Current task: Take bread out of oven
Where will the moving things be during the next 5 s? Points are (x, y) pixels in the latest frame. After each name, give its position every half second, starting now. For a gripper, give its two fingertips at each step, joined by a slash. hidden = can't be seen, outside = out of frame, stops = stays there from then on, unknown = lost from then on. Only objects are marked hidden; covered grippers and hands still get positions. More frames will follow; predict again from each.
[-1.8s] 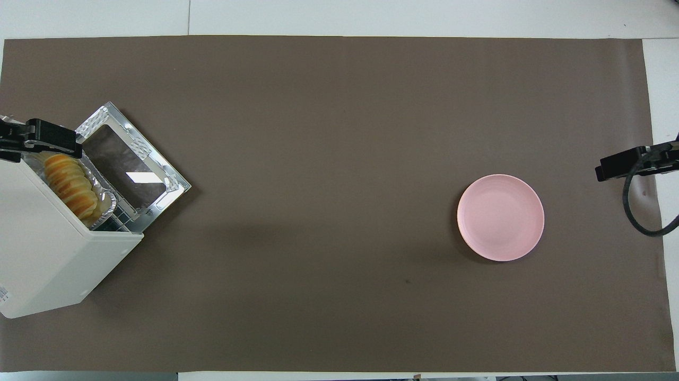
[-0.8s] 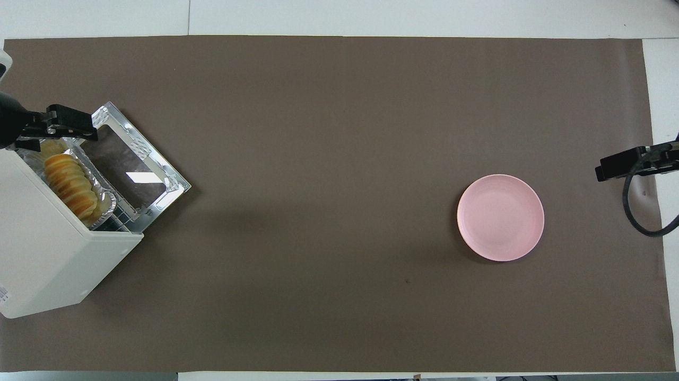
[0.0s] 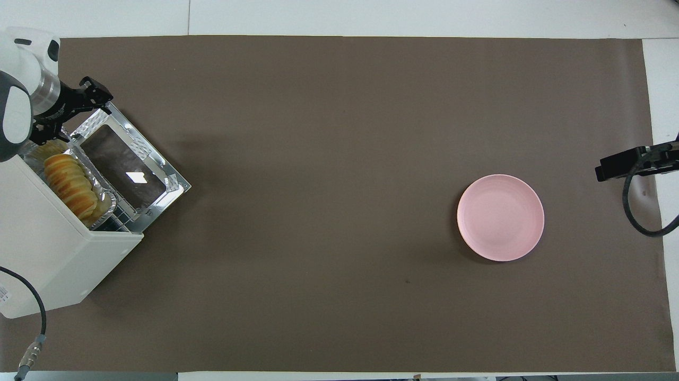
foil tray: (69, 181) (69, 181) (73, 182) (94, 176) (175, 161) (264, 160) (302, 179) stops
golden bread loaf: (71, 186) (71, 186) (75, 186) (96, 179) (178, 162) (266, 160) (304, 179) stops
robot's left gripper: (103, 110)/(64, 136) (110, 131)/(73, 157) (120, 142)/(88, 165) (116, 154)/(110, 158) (193, 130)/(192, 130) (313, 171)/(313, 171) (326, 177)/(324, 177) (311, 147)/(277, 150) (164, 117)/(115, 135) (90, 171)/(30, 185) (61, 188)/(0, 204)
robot's right gripper: (661, 167)/(602, 174) (661, 167)/(602, 174) (661, 167)/(602, 174) (661, 167)/(602, 174) (661, 167)/(602, 174) (661, 167)/(602, 174) (661, 168)/(601, 175) (656, 169)/(597, 177) (523, 164)/(470, 168) (411, 175)/(368, 173) (367, 167)/(329, 163)

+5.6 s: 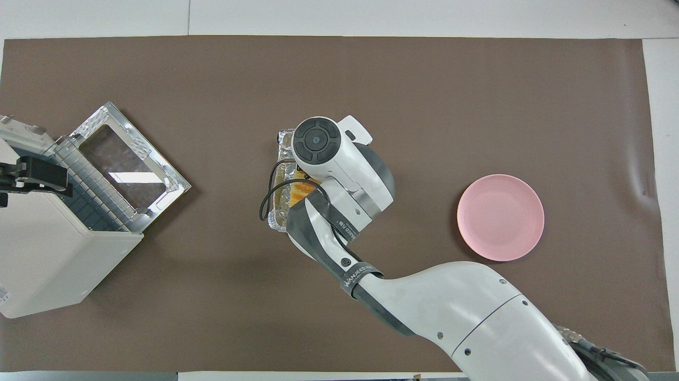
foil tray: (302, 181) (322, 168) (398, 138) (480, 112) stops
golden bread loaf: (306, 181) (325, 168) (396, 139) (475, 115) (472, 113) (474, 114) (486, 119) (498, 125) (498, 160) (490, 215) (489, 219)
robot's right gripper: (350, 171)/(323, 170) (342, 169)/(341, 168) (429, 109)/(429, 109) (497, 98)/(497, 98) (507, 93)/(490, 96) (496, 99)/(461, 106) (482, 109)/(466, 112) (496, 112)/(492, 113) (506, 171)/(502, 172) (493, 216)/(489, 217) (513, 212)/(490, 215)

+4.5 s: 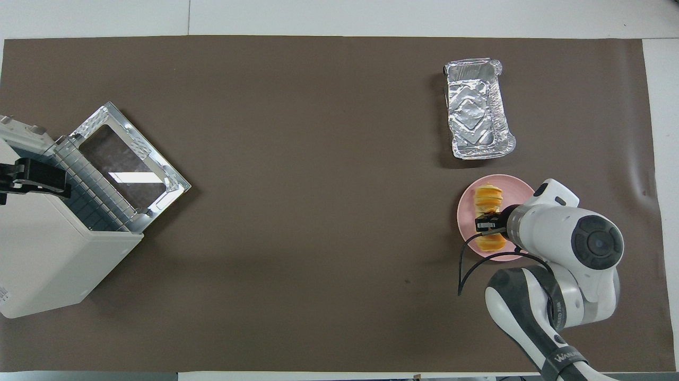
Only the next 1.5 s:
robot's right gripper: (493, 216)/(489, 217) (517, 209)/(492, 213) (611, 172)/(555, 186) (641, 171)/(583, 182)

